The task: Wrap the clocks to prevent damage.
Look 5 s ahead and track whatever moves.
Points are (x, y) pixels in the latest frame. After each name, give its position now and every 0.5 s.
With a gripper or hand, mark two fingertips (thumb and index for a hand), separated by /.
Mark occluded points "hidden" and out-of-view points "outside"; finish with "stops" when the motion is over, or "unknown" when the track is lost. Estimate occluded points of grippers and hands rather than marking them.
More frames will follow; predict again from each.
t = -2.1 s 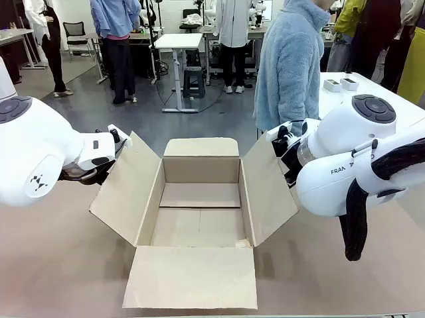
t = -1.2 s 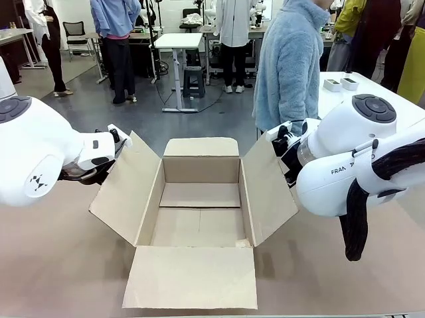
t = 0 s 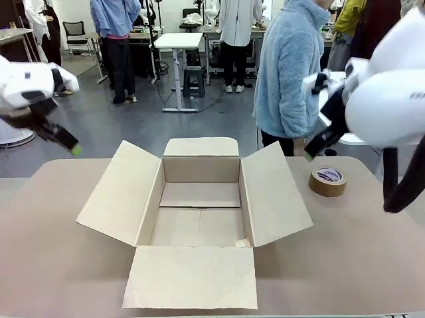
small white clock: hidden hidden hidden (332, 85) (334, 84) (344, 84) (351, 86) hidden (379, 106) (379, 106) hidden
hand on the left: (305, 156)/(300, 163) (307, 153)/(302, 160) (309, 141)/(299, 148) (308, 141)/(298, 149) (308, 142)/(297, 150) (305, 149)/(299, 156) (301, 154)/(297, 162) (299, 153)/(295, 161) (303, 154)/(299, 162) (306, 153)/(302, 161) outside
hand on the right: outside outside outside (327, 85)/(337, 82) (327, 87)/(340, 81) (339, 83)/(353, 74) (363, 85)/(377, 79) outside (369, 99)/(381, 97) outside outside
robot's left gripper: (77, 152)/(52, 138) (89, 115)/(64, 96) (85, 113)/(59, 96) (91, 110)/(79, 96) (83, 112)/(78, 102) (88, 112)/(83, 105) (78, 110)/(76, 108) (70, 116)/(70, 115) (69, 120)/(69, 120) (98, 136)/(98, 136) (108, 158)/(108, 158)
robot's right gripper: (331, 141)/(307, 157) (318, 108)/(291, 129) (321, 105)/(295, 126) (316, 99)/(307, 118) (324, 105)/(321, 114) (320, 107)/(317, 114) (323, 110)/(320, 116) (323, 118)/(323, 119) (316, 128)/(316, 128) (270, 141)/(269, 141) (261, 175)/(261, 176)

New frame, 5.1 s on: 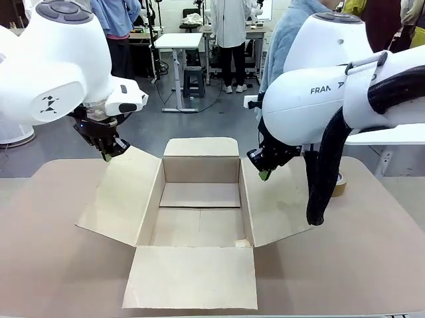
hand on the right: outside outside outside (353, 93)/(367, 85) outside outside outside (351, 85)/(361, 79) outside outside (365, 75)/(374, 71)
robot's left gripper: (109, 158)/(109, 158) (110, 159)/(109, 159) (116, 178)/(116, 178) (117, 200)/(117, 200) (124, 205)/(123, 205) stops
robot's right gripper: (263, 178)/(263, 178) (262, 174)/(262, 174) (279, 181)/(279, 181) (282, 201)/(282, 201) (267, 204)/(267, 204) stops

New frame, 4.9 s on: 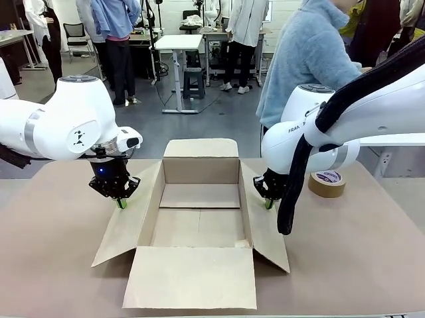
hand on the right: (365, 75)/(374, 71) outside outside outside outside outside outside outside outside (352, 83)/(361, 79) outside

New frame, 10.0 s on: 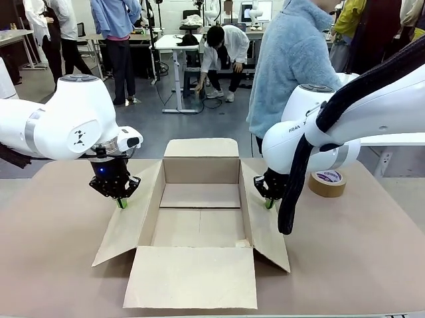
bubble wrap bundle: hidden hidden hidden hidden hidden hidden hidden hidden (265, 114) (228, 114) (210, 129)
hand on the left: outside outside outside outside outside outside outside outside (256, 102)/(253, 114) (218, 101)/(208, 113) (199, 115)/(186, 128)
hand on the right: outside outside outside outside outside outside outside outside (264, 100)/(273, 108) (241, 103)/(250, 115) (228, 117)/(238, 132)

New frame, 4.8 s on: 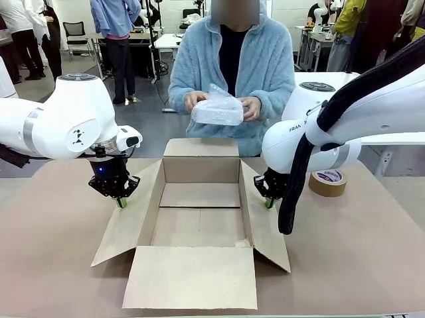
bubble wrap bundle: (217, 108) (199, 161) (200, 179) (201, 196) (201, 207) stops
hand on the left: (207, 97)/(197, 108) (188, 141)/(171, 157) (178, 147)/(166, 160) (168, 153)/(162, 162) (161, 157)/(158, 164) (159, 157)/(156, 164) (158, 158)/(155, 164) outside outside (164, 159)/(162, 164) (162, 160)/(160, 165)
hand on the right: (238, 101)/(244, 116) (214, 141)/(229, 156) (227, 147)/(237, 159) (240, 154)/(245, 162) (246, 158)/(249, 164) (244, 158)/(247, 164) (245, 158)/(247, 164) (252, 159)/(255, 165) (256, 160)/(259, 166) outside outside
robot's left gripper: (123, 205)/(123, 205) (123, 205)/(123, 205) (123, 205)/(123, 205) (123, 205)/(123, 205) (123, 204)/(123, 204) (109, 175)/(109, 175) (80, 175)/(79, 175) (74, 180)/(74, 180) (55, 174)/(55, 173) (52, 174)/(52, 174) (52, 169)/(52, 169)
robot's right gripper: (269, 206)/(268, 206) (269, 206)/(268, 206) (269, 206)/(268, 206) (269, 206)/(268, 206) (269, 205)/(269, 205) (298, 187)/(298, 187) (327, 174)/(326, 174) (333, 178)/(333, 178) (363, 189)/(364, 189) stops

